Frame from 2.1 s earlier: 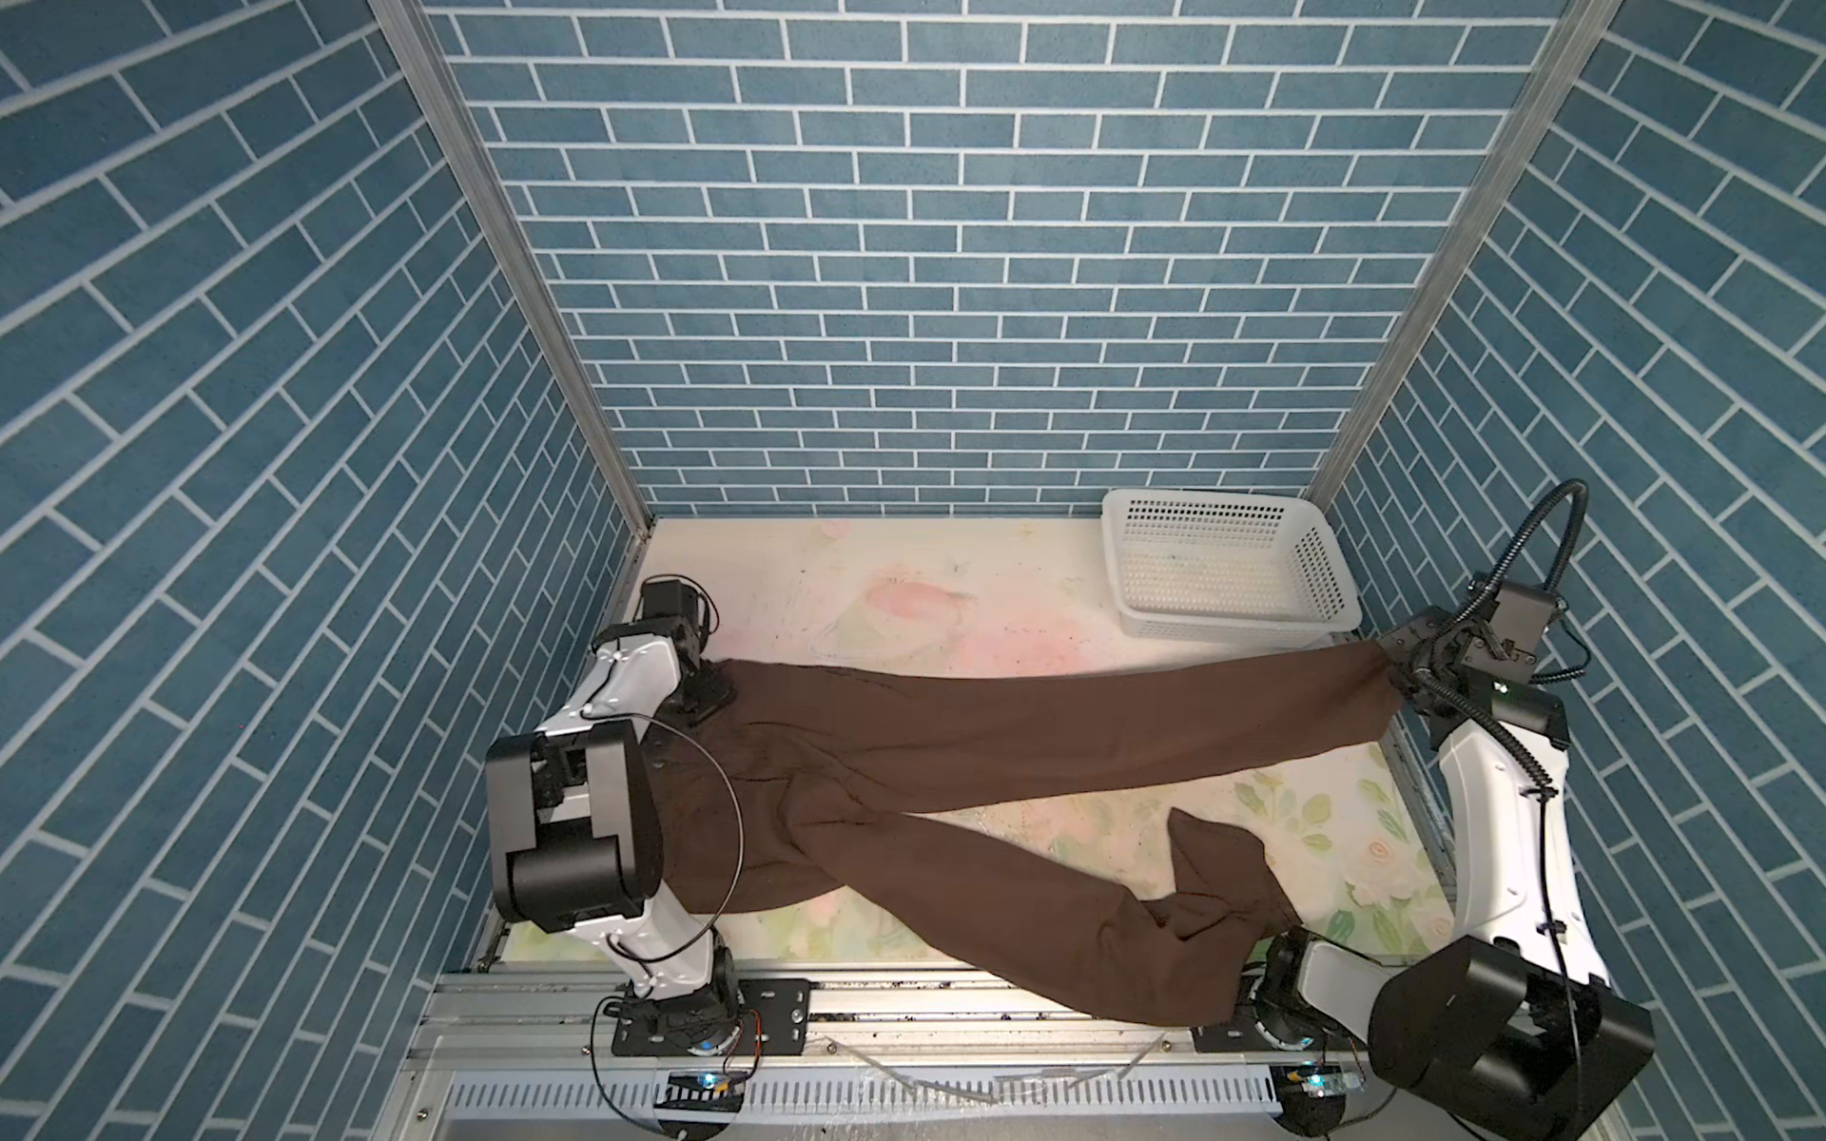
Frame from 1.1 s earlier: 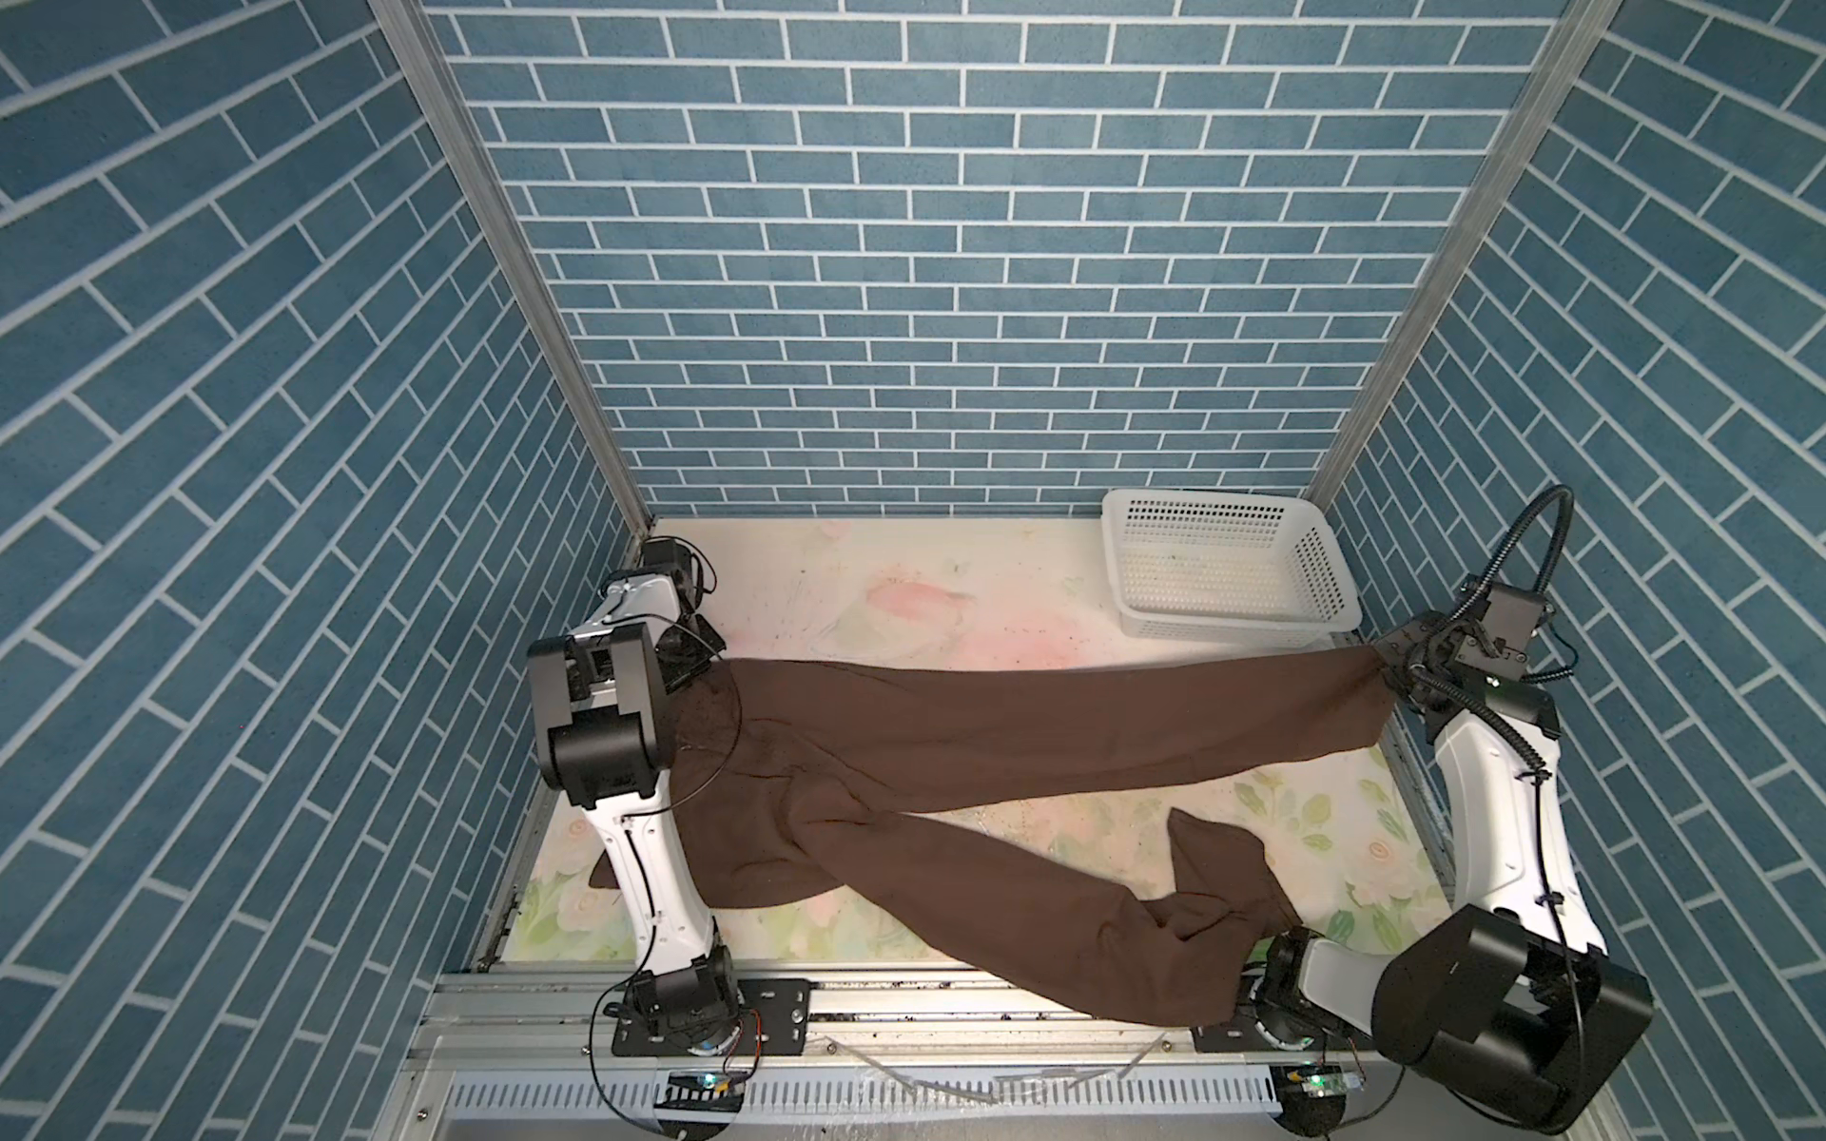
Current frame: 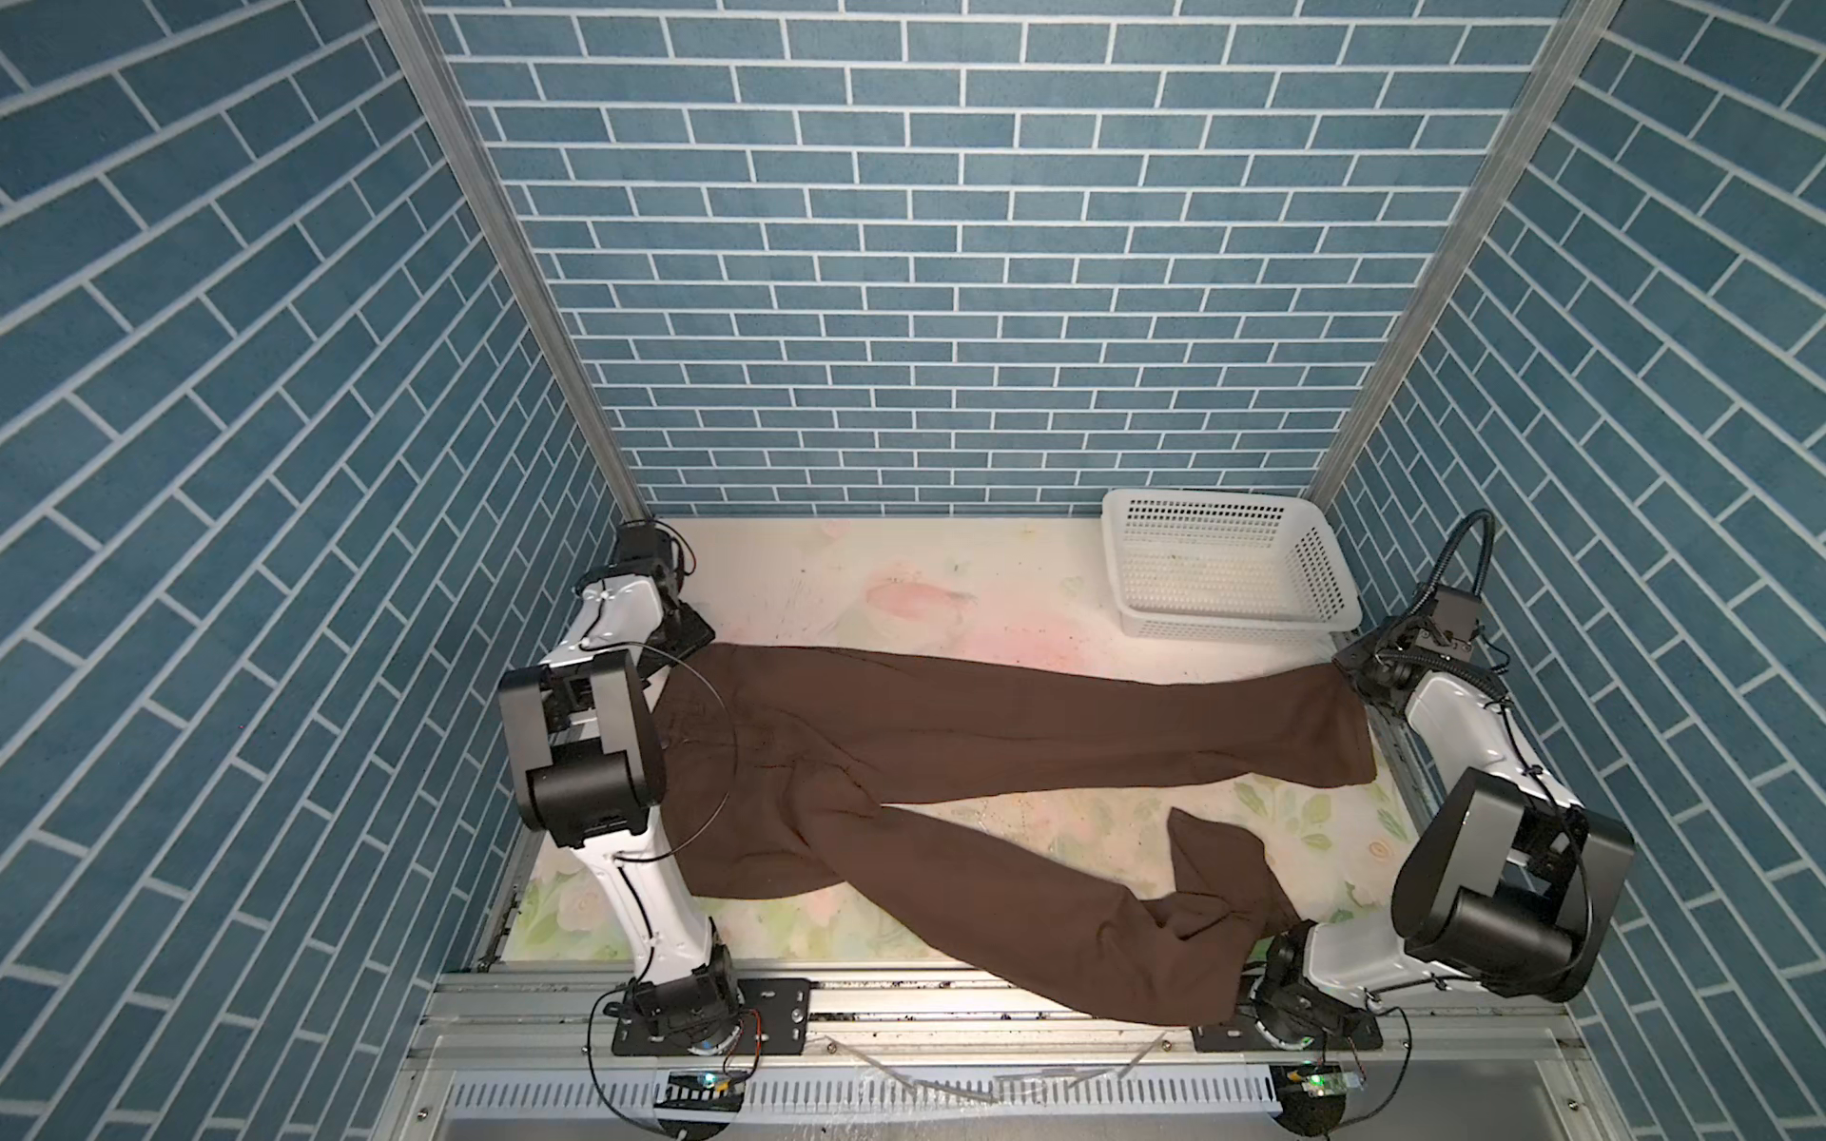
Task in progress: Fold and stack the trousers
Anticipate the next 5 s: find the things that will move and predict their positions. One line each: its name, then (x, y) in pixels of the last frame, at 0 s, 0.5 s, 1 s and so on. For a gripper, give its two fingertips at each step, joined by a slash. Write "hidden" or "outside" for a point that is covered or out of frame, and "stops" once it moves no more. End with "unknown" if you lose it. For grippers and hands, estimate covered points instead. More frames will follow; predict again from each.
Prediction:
robot's left gripper: (649, 679)/(693, 647) (681, 669)/(713, 650) (684, 653)/(689, 650) (654, 640)/(680, 628) (667, 648)/(708, 624) (695, 743)/(739, 715) (709, 747)/(752, 719) (710, 748)/(757, 717) (682, 793)/(733, 748) (677, 828)/(736, 770) (675, 839)/(733, 779)
robot's right gripper: (1362, 670)/(1362, 670) (1367, 641)/(1367, 641) (1337, 620)/(1337, 620) (1325, 599)/(1350, 622) (1328, 669)/(1352, 694) (1304, 755)/(1325, 775) (1318, 758)/(1318, 758) (1332, 756)/(1355, 777) (1209, 743)/(1247, 754) (1154, 811)/(1183, 814) (1179, 806)/(1179, 806)

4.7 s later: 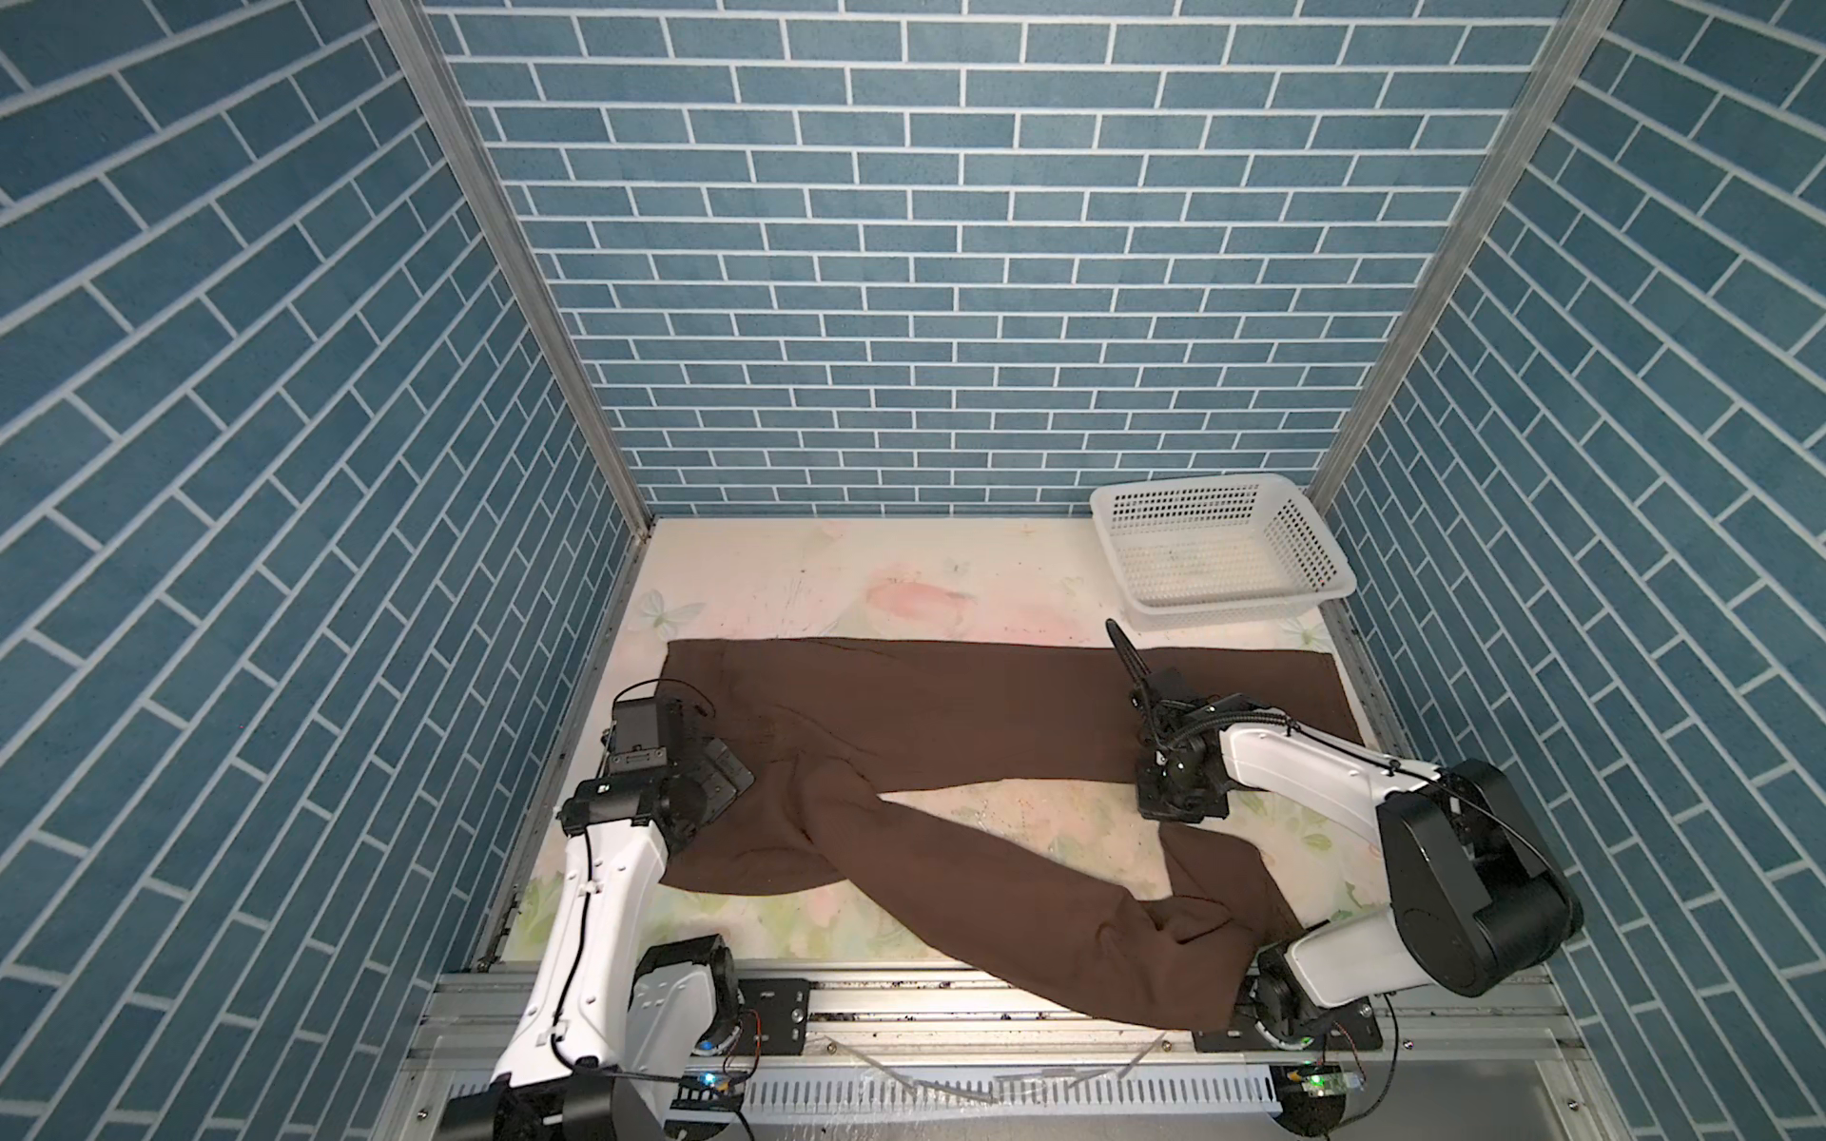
brown trousers: (956, 802) (956, 802) (956, 802) (957, 800) (971, 785) (994, 776) stops
robot's left gripper: (677, 835)/(735, 776) (676, 843)/(733, 783) (679, 844)/(735, 784) (678, 841)/(733, 782) (676, 858)/(731, 799) (669, 860)/(723, 800) (681, 852)/(729, 795) (728, 838)/(773, 793) (733, 881)/(787, 835) (728, 844)/(767, 813) (704, 765)/(736, 741)
robot's right gripper: (1161, 813)/(1164, 813) (1226, 746)/(1226, 746) (1176, 809)/(1220, 816) (1181, 831)/(1183, 831) (1292, 727)/(1296, 729) (1367, 716)/(1397, 737) (1284, 786)/(1306, 801) (1175, 776)/(1208, 787) (1139, 727)/(1172, 735) (1181, 710)/(1205, 720) (1203, 688)/(1224, 701)

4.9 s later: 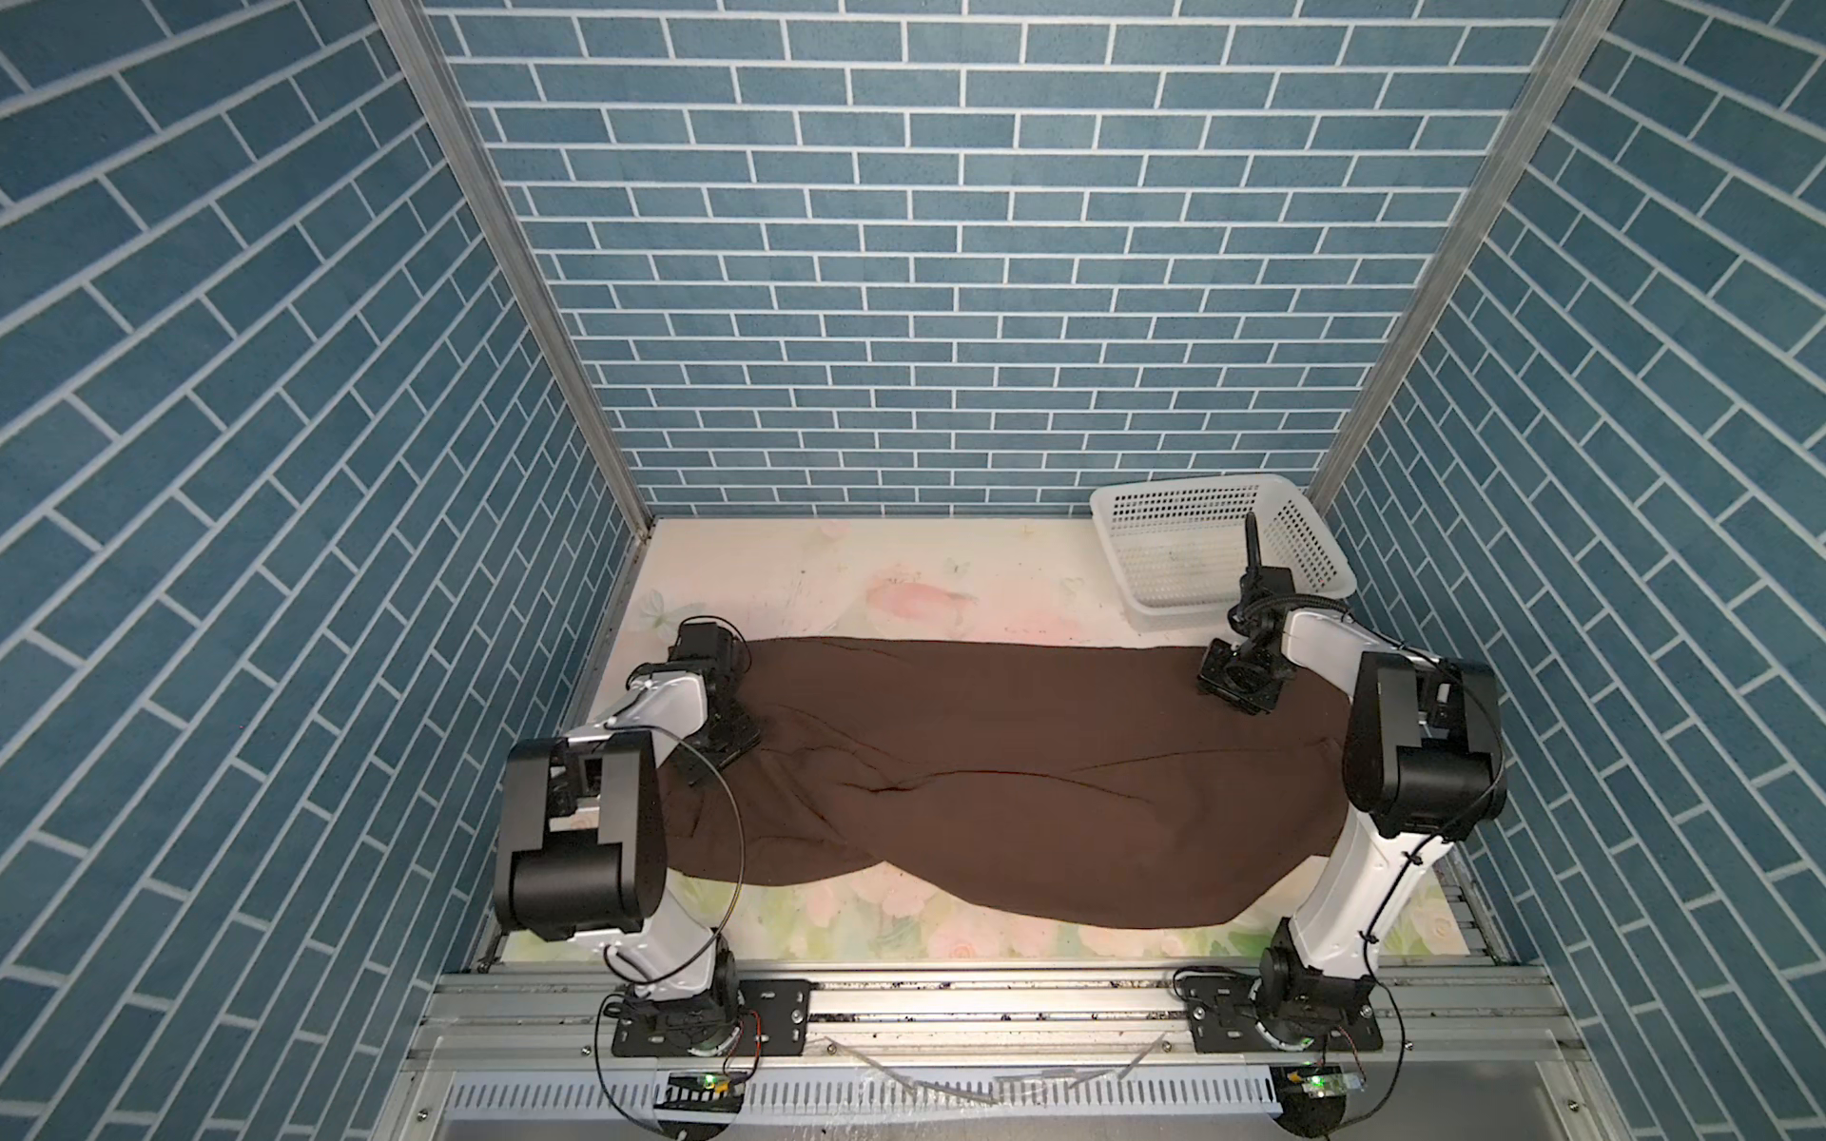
robot's left gripper: (705, 773)/(738, 748) (680, 723)/(726, 690) (747, 861)/(801, 830) (781, 856)/(790, 850) (741, 861)/(742, 860) (713, 867)/(716, 864) (711, 866)/(712, 865) (667, 820)/(736, 764) (726, 766)/(775, 739) (743, 767)/(789, 743) (746, 773)/(793, 749)
robot's right gripper: (1202, 690)/(1224, 703) (1168, 674)/(1192, 682) (1035, 739)/(1066, 731) (1025, 757)/(1028, 757) (1018, 736)/(1044, 728) (1025, 790)/(1025, 790) (1073, 747)/(1073, 747) (1175, 707)/(1187, 711) (1262, 794)/(1305, 832) (1270, 830)/(1306, 872) (1335, 815)/(1335, 816)

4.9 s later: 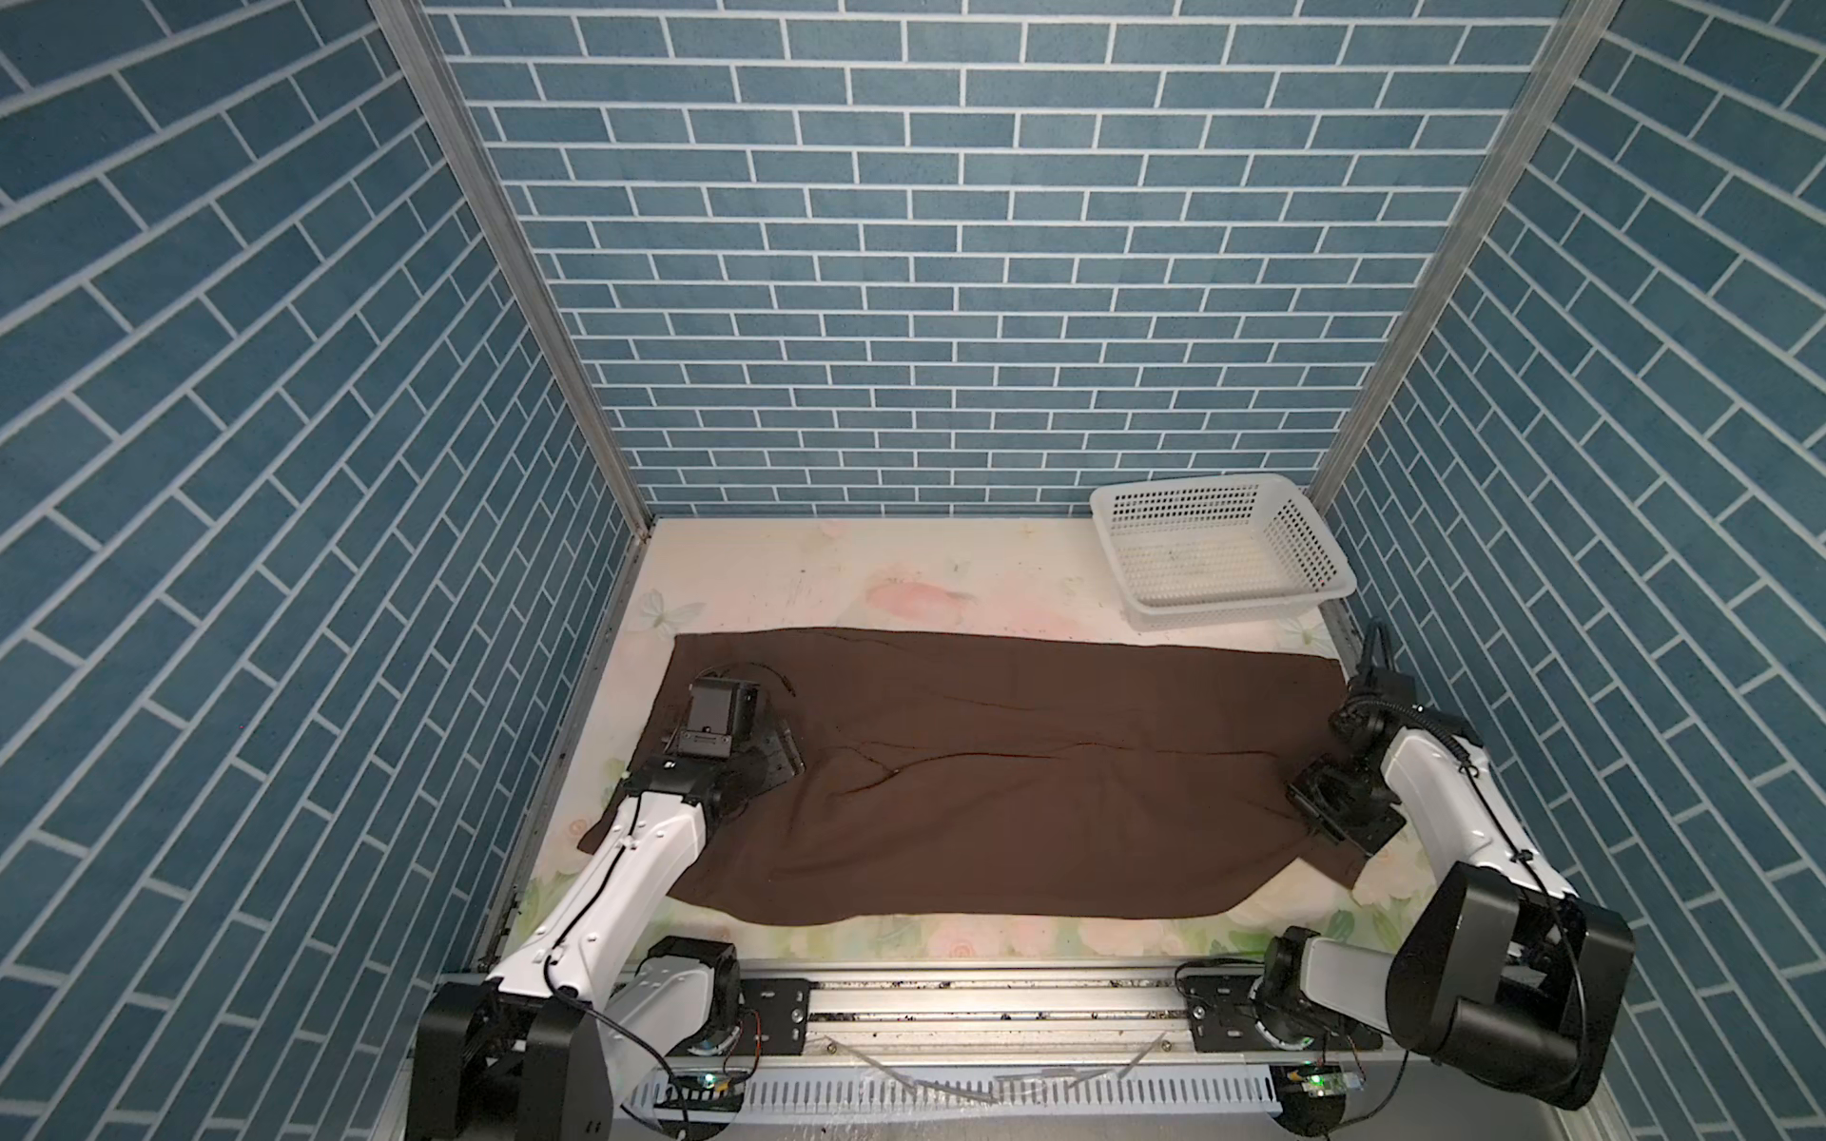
robot's left gripper: (747, 771)/(794, 747) (725, 780)/(776, 752) (692, 812)/(740, 771) (679, 822)/(719, 777) (679, 818)/(718, 775) (682, 819)/(720, 775) (691, 809)/(727, 767) (693, 797)/(729, 756) stops
robot's right gripper: (1317, 833)/(1318, 833) (1351, 830)/(1386, 854) (1334, 830)/(1349, 843) (1304, 813)/(1304, 813) (1314, 766)/(1314, 766) (1310, 727)/(1310, 727) (1294, 796)/(1324, 846) (1294, 850)/(1294, 850) (1333, 745)/(1362, 784) (1333, 799)/(1361, 839) (1386, 898)/(1392, 921)

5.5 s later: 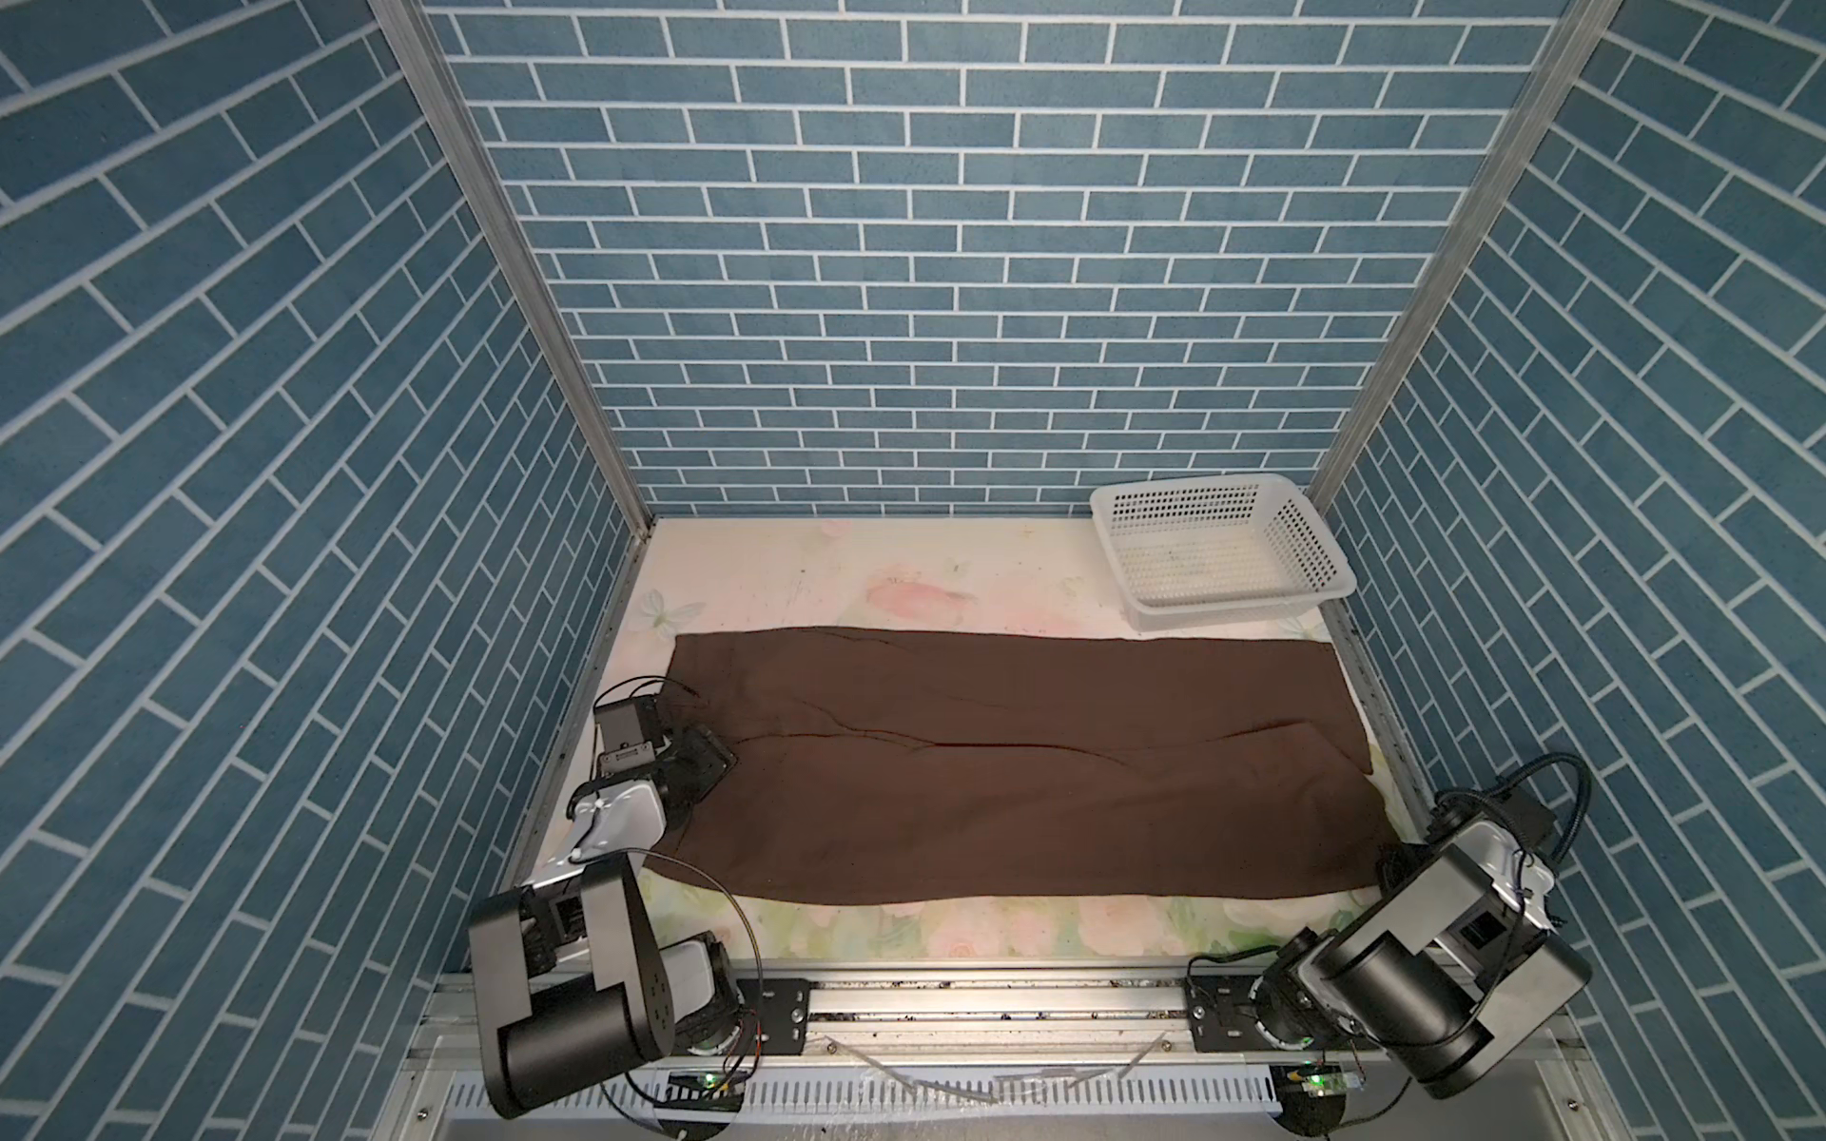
robot's left gripper: (696, 789)/(730, 750) (696, 789)/(730, 750) (696, 790)/(730, 751) (696, 790)/(730, 751) (660, 806)/(703, 755) (641, 822)/(689, 761) (654, 866)/(701, 796) (644, 917)/(693, 843) (641, 918)/(681, 852) (621, 886)/(622, 883) (623, 887)/(624, 885)
robot's right gripper: (1390, 901)/(1394, 920) (1403, 859)/(1413, 904) (1400, 870)/(1400, 870) (1450, 902)/(1450, 902) (1438, 906)/(1438, 906) (1406, 878)/(1408, 886) (1332, 822)/(1333, 822) (1330, 815)/(1332, 818) (1326, 813)/(1329, 817) (1324, 814)/(1328, 818) (1327, 812)/(1343, 833)

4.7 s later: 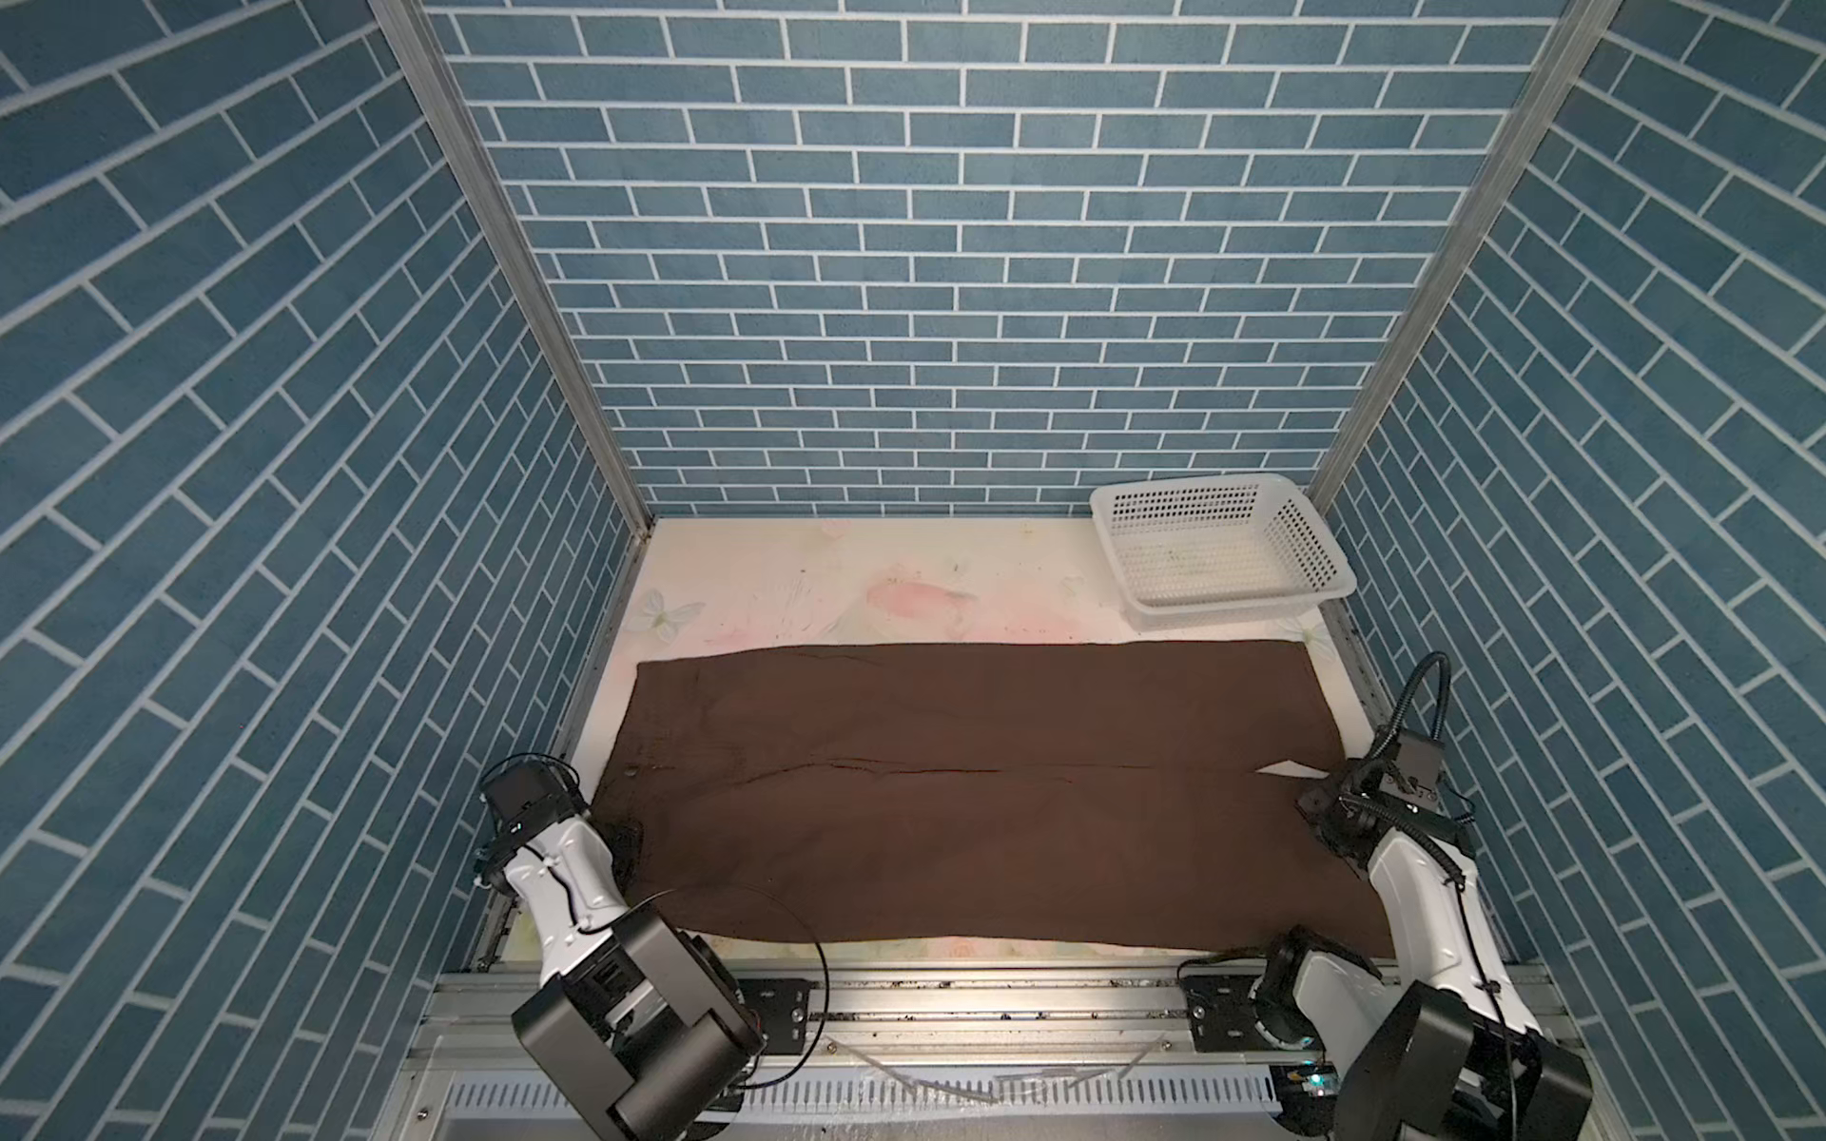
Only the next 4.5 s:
brown trousers: (993, 796) (993, 796) (997, 790) (999, 787) (997, 782) (983, 750) (974, 737) stops
robot's left gripper: (612, 888)/(613, 886) (628, 879)/(628, 877) (641, 853)/(642, 850) (645, 824)/(646, 822) (646, 825)/(647, 822) (593, 792)/(594, 789) (541, 793)/(541, 790) (552, 748)/(553, 745) stops
robot's right gripper: (1323, 814)/(1327, 819) (1333, 817)/(1367, 864) (1386, 892)/(1391, 921) (1362, 900)/(1370, 957) (1373, 926)/(1373, 927) (1426, 859)/(1426, 860) (1429, 760)/(1430, 760) (1413, 724)/(1413, 724) (1410, 725)/(1410, 726) (1432, 722)/(1433, 722)

